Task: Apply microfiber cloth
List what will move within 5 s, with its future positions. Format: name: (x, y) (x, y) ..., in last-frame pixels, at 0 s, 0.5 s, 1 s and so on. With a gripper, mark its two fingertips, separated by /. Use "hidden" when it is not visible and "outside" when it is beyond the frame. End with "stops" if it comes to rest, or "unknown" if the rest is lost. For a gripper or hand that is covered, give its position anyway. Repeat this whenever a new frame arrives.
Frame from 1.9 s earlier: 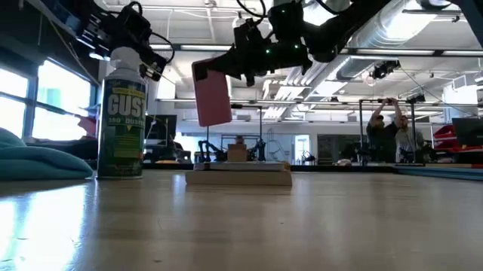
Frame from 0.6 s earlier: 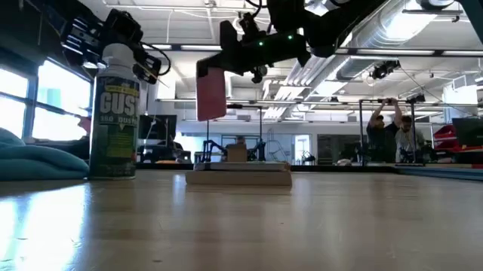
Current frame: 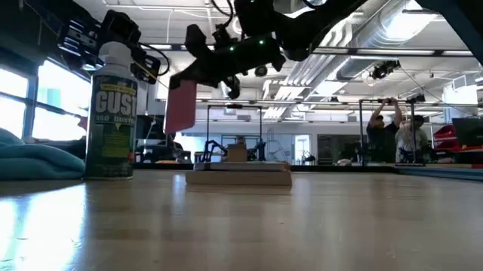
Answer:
phone in pink case: (181, 105) (190, 125) (190, 117) (189, 114) (185, 108) (181, 101) (182, 102) (186, 53) (176, 75) (172, 114) (172, 103)
green air duster can: (112, 113) (92, 108) stops
left gripper: (107, 66)/(125, 71) (88, 59)/(109, 65) (87, 48)/(109, 54) (84, 48)/(108, 54) (83, 52)/(107, 58) stops
right gripper: (171, 87)/(177, 83) (177, 106)/(183, 102) (176, 100)/(182, 95) (174, 97)/(181, 92) (171, 91)/(177, 86) (168, 83)/(174, 79) (168, 84)/(174, 80) (174, 34)/(181, 29) (162, 56)/(168, 51) (157, 93)/(163, 88) (160, 83)/(167, 78)

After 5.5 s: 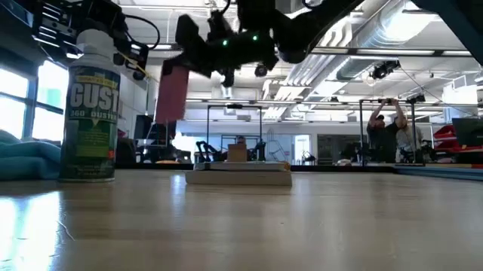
phone in pink case: (172, 93) (162, 107) (193, 53) (177, 31) (156, 6) (155, 4) (152, 1) (157, 3) (162, 6) (162, 27) (162, 47)
left gripper: (85, 55)/(108, 61) (86, 52)/(109, 59) (88, 21)/(116, 26) outside outside outside outside outside (156, 13)/(166, 8) (156, 28)/(166, 24) (155, 44)/(166, 40)
right gripper: (164, 73)/(171, 69) (150, 86)/(157, 81) (171, 49)/(168, 42) (152, 40)/(152, 35) (133, 15)/(131, 7) (132, 11)/(131, 3) (131, 5)/(130, 0) (138, 12)/(138, 5) (146, 18)/(146, 9) (146, 32)/(148, 24) (145, 47)/(149, 39)

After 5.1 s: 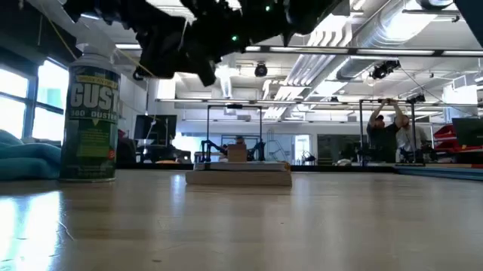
phone in pink case: (162, 51) (158, 65) (162, 76) (158, 72) (163, 69) (162, 69) (161, 70) (161, 70) (160, 70) stops
left gripper: (155, 47)/(166, 43) (150, 53)/(161, 50) (153, 59)/(163, 56) (150, 58)/(161, 55) stops
right gripper: (145, 50)/(149, 42) (142, 52)/(146, 45) (139, 55)/(144, 49) (134, 59)/(140, 54) (137, 47)/(142, 41) (125, 42)/(131, 37) (122, 41)/(128, 36) (125, 38)/(132, 34) (129, 45)/(137, 42) (124, 53)/(133, 51) (119, 45)/(129, 42)

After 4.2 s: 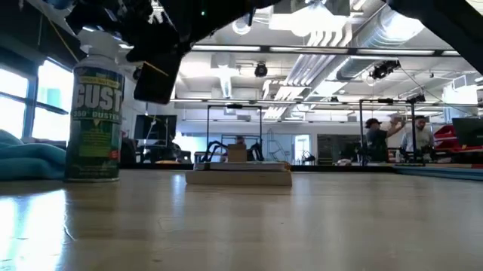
phone in pink case: (159, 70) (158, 70) (157, 71) (163, 74) (164, 82) (162, 88) (162, 89) (162, 102) (156, 115) (150, 122) (145, 110)
left gripper: (152, 56)/(163, 53) (151, 56)/(162, 53) (151, 57)/(162, 54) (157, 61)/(168, 59) (160, 69)/(170, 66) (159, 75)/(170, 73) (159, 75)/(170, 73) (160, 89)/(171, 87) (156, 101)/(167, 99) (152, 107)/(162, 106) (144, 96)/(155, 94)
right gripper: (126, 58)/(135, 56) (122, 50)/(131, 47) (117, 43)/(127, 41) (113, 43)/(124, 42) (112, 45)/(122, 43) stops

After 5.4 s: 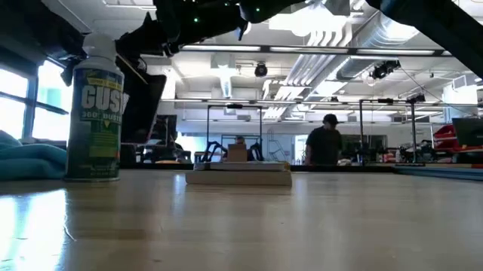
phone in pink case: (141, 109) (165, 103) (162, 83) (158, 74) (148, 98) (143, 105) (142, 102) (142, 98) (142, 95) (138, 80) (148, 68)
left gripper: (141, 95)/(152, 93) (164, 89)/(174, 87) (158, 71)/(168, 69) (152, 62)/(162, 60) (144, 86)/(154, 83) (139, 92)/(149, 90) (138, 90)/(148, 87) (138, 86)/(147, 84) (137, 83)/(147, 80) (133, 67)/(143, 65) (142, 55)/(152, 52)
right gripper: (111, 48)/(121, 46) (111, 48)/(121, 46) (111, 49)/(121, 46) (111, 49)/(121, 47) (117, 58)/(126, 57) (119, 36)/(126, 36) (111, 28)/(118, 28) (102, 42)/(111, 43) (105, 44)/(114, 44) (106, 44)/(115, 44) outside

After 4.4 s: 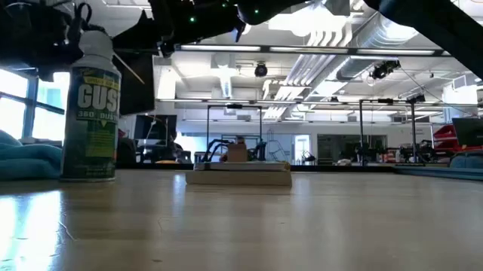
phone in pink case: (136, 82) (146, 70) (156, 58) hidden hidden hidden hidden hidden hidden hidden hidden
green air duster can: (92, 108) (92, 108) (91, 108) (91, 108) (91, 108) (91, 108) (107, 115) (135, 124) stops
left gripper: (131, 70)/(141, 68) (140, 57)/(150, 55) (150, 45)/(159, 41) outside outside outside outside outside outside outside outside
right gripper: (106, 44)/(115, 44) outside outside outside (194, 47)/(200, 47) (102, 44)/(130, 42) (76, 104)/(127, 102) (113, 128)/(150, 127) (118, 135)/(154, 133) (110, 139)/(154, 138) (101, 149)/(153, 148)

